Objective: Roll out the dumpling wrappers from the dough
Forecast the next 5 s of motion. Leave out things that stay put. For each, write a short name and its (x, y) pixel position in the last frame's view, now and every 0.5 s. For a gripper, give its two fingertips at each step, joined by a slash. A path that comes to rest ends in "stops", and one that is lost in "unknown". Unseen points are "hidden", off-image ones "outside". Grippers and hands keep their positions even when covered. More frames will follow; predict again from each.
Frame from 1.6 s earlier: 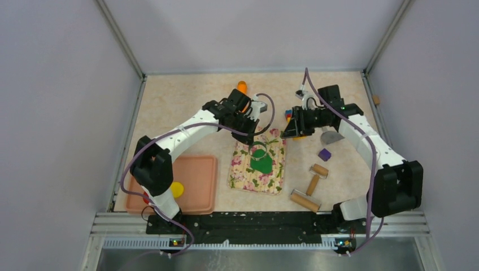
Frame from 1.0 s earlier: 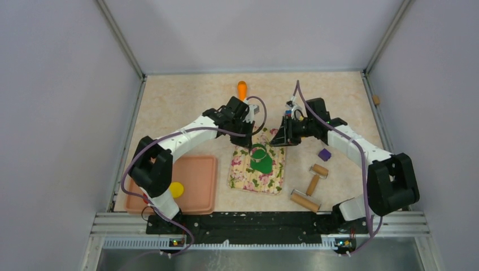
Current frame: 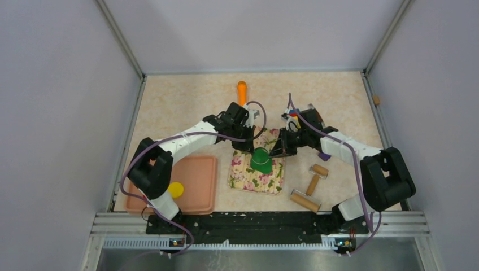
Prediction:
robot's left gripper: (254, 153)/(254, 153) (255, 155)/(255, 155) (254, 155)/(254, 155) (253, 155)/(253, 155) (253, 154)/(253, 154) (253, 155)/(253, 155) (254, 153)/(254, 153) (247, 143)/(254, 145) (246, 161)/(254, 161) (255, 161)/(258, 160) (256, 162)/(259, 161)
robot's right gripper: (269, 156)/(269, 156) (270, 159)/(270, 159) (269, 160)/(269, 160) (268, 159)/(268, 159) (268, 159)/(268, 159) (268, 159)/(268, 159) (269, 160)/(269, 160) (269, 156)/(273, 156) (265, 148)/(270, 145) (265, 148)/(268, 146) (263, 151)/(266, 148)

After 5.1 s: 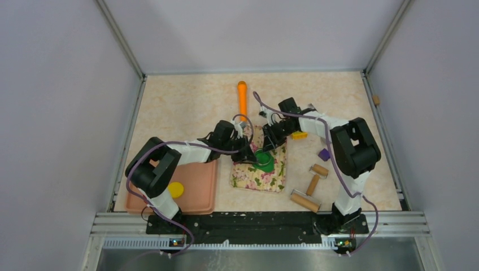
metal ring cutter: (263, 157) (263, 157) (264, 157) (265, 157) (266, 156) (266, 156) (266, 156) (266, 158) (266, 160) (265, 155) (270, 143)
robot's left gripper: (257, 162)/(258, 162) (258, 162)/(258, 162) (259, 161)/(259, 161) (259, 161)/(259, 161) (260, 159)/(260, 159) (258, 155)/(258, 155) (258, 153)/(258, 153) (250, 144)/(253, 144) (235, 132)/(239, 132) (222, 128)/(227, 129) (219, 127)/(224, 128)
robot's right gripper: (262, 152)/(265, 150) (263, 152)/(265, 151) (265, 151)/(266, 150) (266, 150)/(267, 149) (268, 150)/(269, 150) (272, 153)/(273, 153) (272, 154)/(273, 153) (272, 159)/(275, 159) (271, 157)/(276, 155) (273, 158)/(274, 157) (273, 137)/(273, 137)

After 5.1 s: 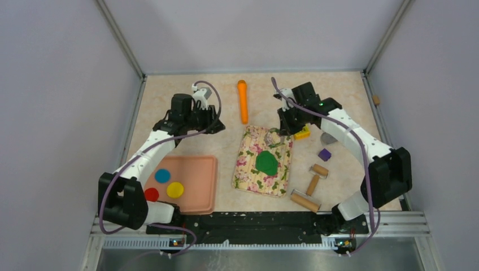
metal ring cutter: (274, 138) (301, 149) (303, 153) stops
robot's left gripper: (219, 126)/(224, 127) (218, 130)/(224, 132) (218, 134)/(225, 137) (218, 140)/(225, 142) (228, 153)/(235, 153) (240, 149)/(243, 148) (241, 150)/(241, 150) (235, 154)/(235, 154) stops
robot's right gripper: (281, 134)/(282, 133) (308, 148)/(309, 148) (307, 149)/(309, 148) (302, 141)/(309, 134) (274, 159)/(282, 147) (267, 162)/(276, 150) (267, 174)/(278, 158) (263, 175)/(276, 160) (262, 172)/(277, 159) stops

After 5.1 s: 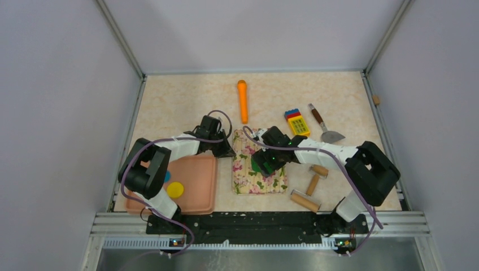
robot's right gripper: (263, 173)/(278, 162) (262, 173)/(277, 161) (265, 169)/(277, 161) (268, 166)/(275, 161) (269, 164)/(270, 163) (267, 159)/(273, 155) (270, 167)/(278, 162) (268, 168)/(274, 164) (270, 166)/(270, 165) (267, 162)/(268, 162) (259, 151)/(259, 151)

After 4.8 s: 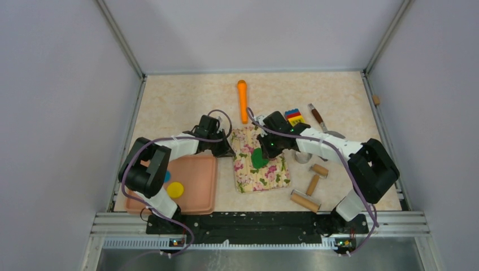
green dough rim: (260, 158) (259, 156) (254, 150) (247, 137) (246, 129) (245, 134) stops
robot's left gripper: (234, 154)/(234, 154) (234, 154)/(234, 154) (231, 151)/(231, 151) (227, 144)/(228, 144) (225, 144)/(226, 144) (221, 141)/(223, 140) (220, 140)/(226, 136) (228, 120)/(234, 117) (239, 120)/(244, 117) (238, 121)/(243, 119) (235, 117)/(238, 113)
robot's right gripper: (263, 157)/(264, 157) (259, 151)/(259, 151) (249, 136)/(249, 136) (246, 122)/(246, 122) (245, 120)/(246, 119) (240, 134)/(249, 129) (234, 131)/(247, 125) (232, 135)/(242, 128) (234, 134)/(244, 125) (232, 132)/(243, 124) (232, 130)/(243, 124)

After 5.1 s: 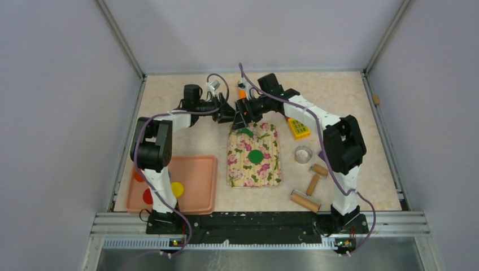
robot's left gripper: (238, 119)/(241, 115) (243, 124)/(247, 121) (236, 130)/(242, 127) (246, 127)/(251, 124) (250, 127)/(254, 124) (250, 125)/(253, 121) (245, 130)/(248, 127) (237, 133)/(242, 130) (233, 122)/(239, 122) (222, 130)/(228, 135) (218, 139)/(224, 144)
robot's right gripper: (231, 130)/(242, 124) (231, 127)/(242, 122) (236, 125)/(248, 117) (240, 132)/(252, 124) (237, 131)/(249, 124) (237, 132)/(248, 126) (238, 134)/(250, 128) (240, 133)/(251, 126) (292, 111)/(303, 105) (310, 124)/(320, 118) (311, 119)/(321, 114)

